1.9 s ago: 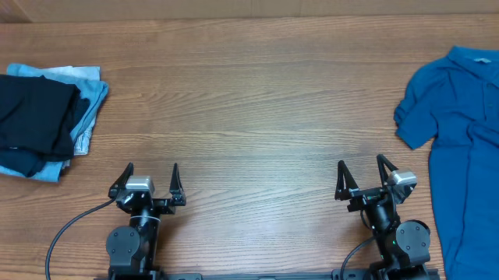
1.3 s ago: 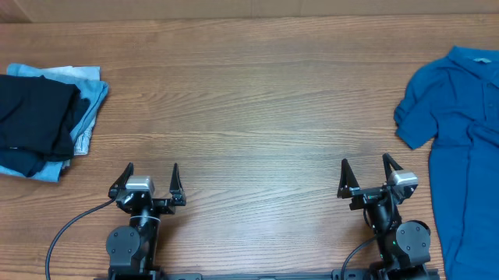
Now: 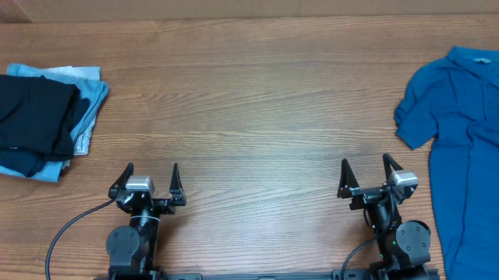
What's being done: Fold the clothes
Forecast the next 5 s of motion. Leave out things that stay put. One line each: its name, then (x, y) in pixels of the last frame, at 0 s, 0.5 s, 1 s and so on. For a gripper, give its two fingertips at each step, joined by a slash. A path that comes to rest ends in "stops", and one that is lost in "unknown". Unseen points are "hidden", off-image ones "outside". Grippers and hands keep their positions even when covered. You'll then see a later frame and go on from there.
blue polo shirt: (469, 152) (469, 152) (469, 152) (469, 152) (469, 152) (469, 152) (469, 152) (429, 142) (333, 130) (297, 142) (297, 142)
robot's right gripper: (344, 163)/(385, 158) (344, 163)/(385, 158) (367, 151)/(410, 154) (388, 89)/(433, 102) (403, 100)/(439, 120) (408, 117)/(438, 134) (415, 122)/(416, 122) (332, 94)/(332, 95) (235, 137)/(235, 137) (197, 167)/(206, 163) (226, 115)/(260, 106)

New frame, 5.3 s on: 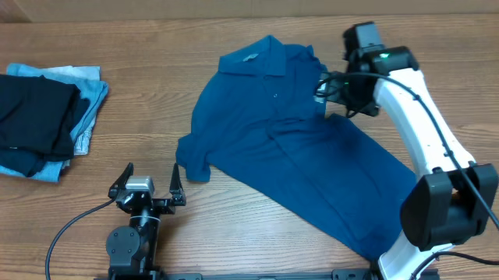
robot's left gripper: (133, 165)/(174, 164) (133, 165)/(174, 164) (133, 165)/(174, 164) (133, 165)/(174, 164) (126, 159)/(170, 158) (143, 120)/(187, 130) (162, 138)/(189, 137) (169, 144)/(188, 143) (181, 151)/(182, 151) (162, 138)/(163, 138) (161, 146)/(161, 146)
robot's right gripper: (320, 103)/(357, 110) (352, 98)/(389, 112) (375, 131)/(375, 131) (363, 157)/(365, 159) (345, 133)/(345, 133) (344, 137)/(344, 137) (345, 135)/(348, 136) (344, 135)/(349, 137) (346, 136)/(347, 136) (360, 170)/(360, 170) (378, 173)/(378, 173)

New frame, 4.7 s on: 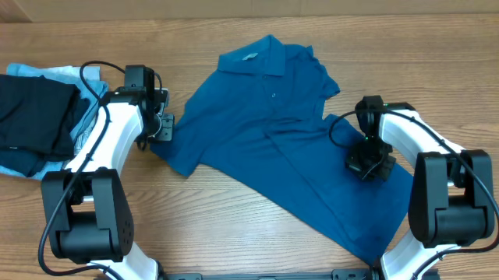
blue polo shirt: (292, 142) (299, 135) (301, 131) (298, 134) (297, 136) (297, 136) (297, 136) (291, 141) (285, 145) (282, 151) (280, 153)
robot's left gripper: (159, 136)/(160, 136) (164, 146)/(165, 146) (171, 128)/(172, 128) (150, 165)/(184, 160) (164, 63)/(201, 66) (214, 88)/(219, 90) (211, 107)/(212, 107) (198, 146)/(198, 146) (176, 125)/(176, 125) (208, 110)/(208, 110) (167, 144)/(167, 144)
robot's right gripper: (368, 183)/(369, 183) (384, 157)/(384, 157) (384, 148)/(384, 148) (374, 144)/(393, 153) (362, 138)/(394, 153) (347, 130)/(379, 141) stops

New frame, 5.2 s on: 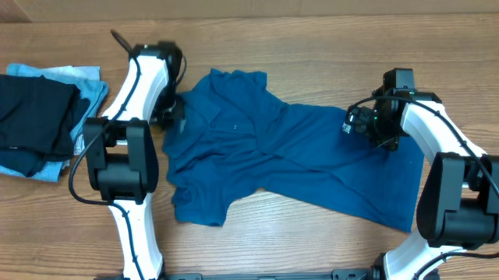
blue polo shirt: (278, 152) (278, 152) (278, 152) (278, 152) (278, 152) (279, 152) (279, 152) (280, 152) (280, 151) (283, 149) (295, 137)
robot's left gripper: (164, 128)/(164, 128) (203, 81)/(231, 89) (209, 90)/(240, 91) (208, 89)/(240, 90) (208, 88)/(240, 89) (213, 87)/(243, 87) (231, 55)/(260, 68) (260, 70)/(280, 88) (258, 76)/(272, 89) (270, 42)/(270, 42) (257, 12)/(257, 12)
robot's right gripper: (346, 133)/(379, 144) (360, 137)/(395, 153) (388, 165)/(407, 179) (383, 195)/(401, 210) (390, 203)/(391, 204) (405, 148)/(405, 148) (405, 141)/(405, 141) (405, 141)/(405, 141) (405, 141)/(405, 141) (407, 132)/(407, 132) (428, 75)/(428, 75)

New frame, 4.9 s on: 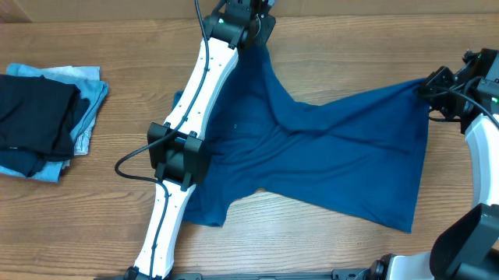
blue polo shirt: (294, 140) (298, 124) (294, 119) (292, 122) stops
robot's left gripper: (257, 19)/(257, 19) outside outside (204, 13)/(209, 14) (186, 22)/(220, 26) (182, 49)/(216, 50) stops
robot's right gripper: (424, 85)/(424, 85) (425, 54)/(425, 54) (434, 38)/(434, 38) (433, 46)/(434, 47) (412, 46)/(446, 56) (413, 78)/(437, 85) (409, 80)/(426, 83) (405, 85)/(419, 87) (415, 75)/(419, 75) (418, 73)/(426, 75) (413, 86)/(421, 87)

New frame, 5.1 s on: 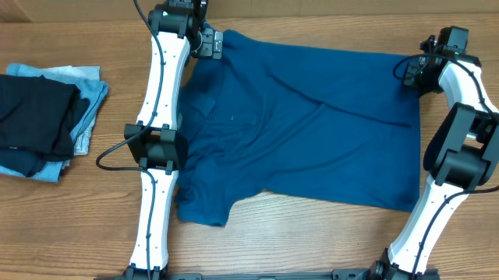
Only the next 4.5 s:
robot's right gripper: (415, 85)/(419, 86) (412, 81)/(426, 84) (412, 87)/(414, 88) (419, 73)/(419, 73) (416, 75)/(421, 76) (416, 76)/(423, 77) (402, 80)/(409, 81) (403, 83)/(414, 85) (403, 91)/(417, 93) (407, 83)/(426, 86)

